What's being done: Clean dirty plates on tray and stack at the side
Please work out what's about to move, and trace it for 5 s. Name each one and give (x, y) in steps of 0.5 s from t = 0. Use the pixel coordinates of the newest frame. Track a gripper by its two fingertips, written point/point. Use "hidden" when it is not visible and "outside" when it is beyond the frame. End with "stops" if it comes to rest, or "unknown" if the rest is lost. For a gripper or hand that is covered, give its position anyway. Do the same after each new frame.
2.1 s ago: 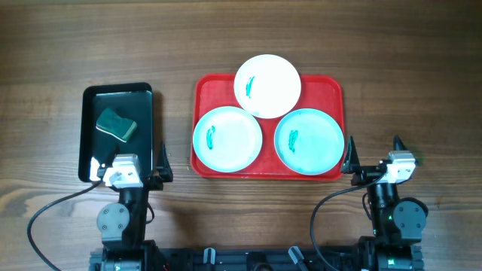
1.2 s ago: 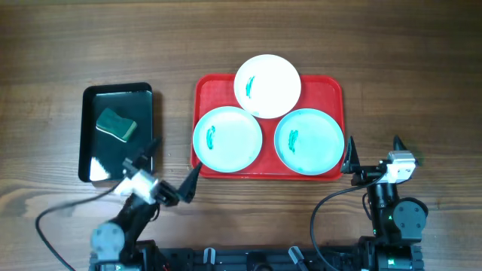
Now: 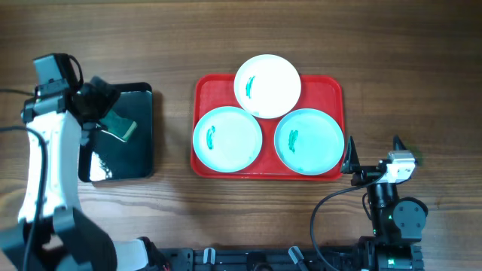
robot's left gripper: (91, 125)/(112, 93) (102, 135)/(114, 107) (109, 130)/(116, 114) (112, 146)/(125, 116) (120, 143)/(132, 113) (132, 134)/(133, 131) (111, 129)/(118, 111) (114, 144)/(127, 115) (122, 144)/(134, 114) (119, 138)/(131, 107) (109, 130)/(116, 111)

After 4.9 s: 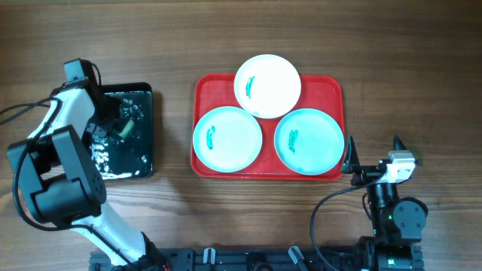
green and yellow sponge: (118, 124) (120, 128) (121, 128) (121, 127) (122, 127) (122, 127) (121, 127) (119, 127) (134, 122) (187, 136) (230, 139)
robot's left gripper: (113, 124)/(115, 120) (107, 130)/(113, 117) (129, 131)/(129, 130) (114, 132)/(123, 112) (115, 136)/(123, 117) (122, 133)/(126, 121) (116, 118)/(116, 118) (128, 128)/(128, 127) (123, 126)/(123, 126) (164, 114)/(165, 114) (236, 144)/(236, 144)

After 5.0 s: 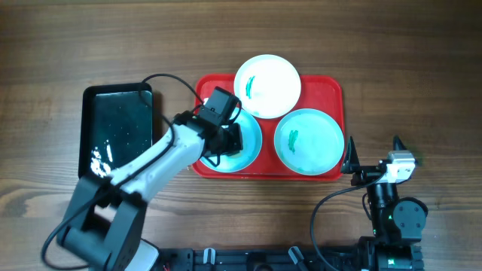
green and yellow sponge: (230, 139) (231, 139) (230, 138) (231, 138) (233, 138) (235, 139) (230, 142) (221, 146) hidden (115, 123) (111, 126)
light blue plate: (227, 139) (227, 139) (227, 139) (228, 139) (229, 140) (231, 140) (230, 141) (229, 141) (227, 142) (241, 120) (237, 115)
robot's left gripper: (236, 144)/(236, 144) (228, 142)/(243, 139) (202, 129)/(219, 123) (201, 131)/(220, 123) (203, 131)/(220, 124) (225, 139)/(239, 134) (220, 137)/(220, 137) (222, 139)/(222, 139) (193, 128)/(193, 128) (104, 115)/(104, 115) (98, 120)/(98, 120)
robot's right gripper: (351, 138)/(393, 136) (346, 140)/(377, 127) (305, 81)/(311, 80) (252, 135)/(261, 135) (260, 134)/(266, 133) (261, 133)/(261, 133) (260, 134)/(260, 134) (260, 134)/(260, 134) (258, 136)/(259, 136) (273, 106)/(273, 106) (248, 87)/(248, 87)

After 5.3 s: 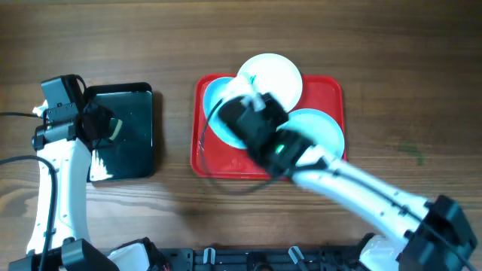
green and yellow sponge: (109, 127) (110, 128) (111, 126) (134, 120) (164, 117) (196, 120) (219, 129) (226, 133) (216, 137) (199, 134) (125, 120)
light blue plate: (234, 113) (381, 89) (379, 102) stops
white plate: (269, 85) (269, 85) (269, 85) (269, 85) (246, 106) (233, 120) (233, 125) (232, 128) (230, 128) (230, 127) (236, 114)
robot's left gripper: (99, 120)/(99, 120) (99, 121)/(100, 120) (101, 118)/(101, 118) (125, 111)/(125, 111) (161, 105)/(161, 105) (196, 110)/(196, 110) (222, 115)/(222, 115) (218, 126)/(218, 126) (234, 130)/(234, 130) (194, 126)/(194, 126) (117, 109)/(117, 109)
robot's right gripper: (259, 95)/(260, 95) (412, 105)/(412, 106) (364, 84)/(379, 96) (287, 86)/(308, 88) (276, 100)/(276, 100) (255, 114)/(264, 112) (263, 117)/(263, 117) (263, 118)/(263, 118) (262, 119)/(262, 119) (261, 116)/(262, 116) (264, 94)/(264, 93)

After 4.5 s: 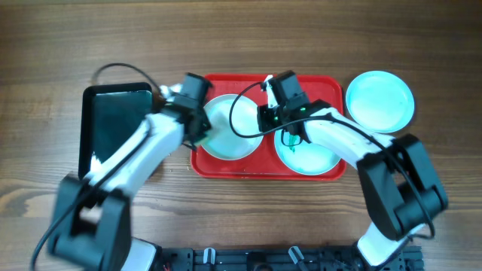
green and yellow sponge: (199, 134) (125, 120) (117, 124) (117, 124) (118, 124) (119, 124) (119, 123) (122, 120) (155, 111) (234, 120) (237, 135)
white plate: (230, 127) (236, 114) (240, 94) (330, 96) (382, 98) stops
light teal plate: (309, 142) (309, 142) (309, 142) (309, 142) (309, 142) (307, 142) (303, 143) (299, 143) (280, 142) (246, 132) (247, 131)
robot's left gripper: (194, 126)/(194, 126) (117, 109)/(117, 109) (107, 116)/(107, 116) (107, 116)/(108, 116) (108, 116)/(108, 116) (109, 115)/(109, 115) (110, 114)/(110, 114) (110, 114)/(110, 113) (146, 101)/(146, 101) (242, 118)/(243, 118) (221, 119)/(221, 119)
robot's right gripper: (261, 116)/(262, 116) (264, 94)/(264, 93) (246, 81)/(247, 81) (359, 81)/(359, 81) (394, 104)/(412, 118) (313, 123)/(343, 116) (324, 136)/(344, 133) (320, 139)/(334, 137) (313, 141)/(314, 141) (278, 129)/(278, 129) (278, 132)/(278, 132)

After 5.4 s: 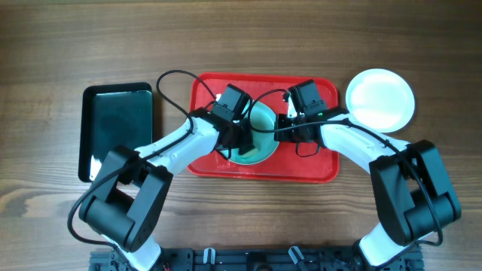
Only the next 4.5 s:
green and yellow sponge: (246, 146) hidden (111, 123) (114, 125) stops
light teal plate: (246, 132) (244, 122) (253, 97) (270, 91) (297, 94) (380, 99) stops
robot's left gripper: (246, 138)/(246, 138) (149, 86)/(149, 86) (92, 121)/(92, 121) (111, 129)/(119, 111) (94, 124)/(109, 93) (94, 125)/(110, 93) (105, 125)/(118, 93) stops
robot's right gripper: (278, 132)/(278, 132) (275, 115)/(275, 115) (278, 79)/(278, 79) (286, 73)/(286, 73) (338, 81)/(339, 81) (396, 96)/(409, 107) (228, 122)/(228, 122) (198, 164)/(198, 164) (211, 183)/(211, 183) (287, 92)/(287, 92)

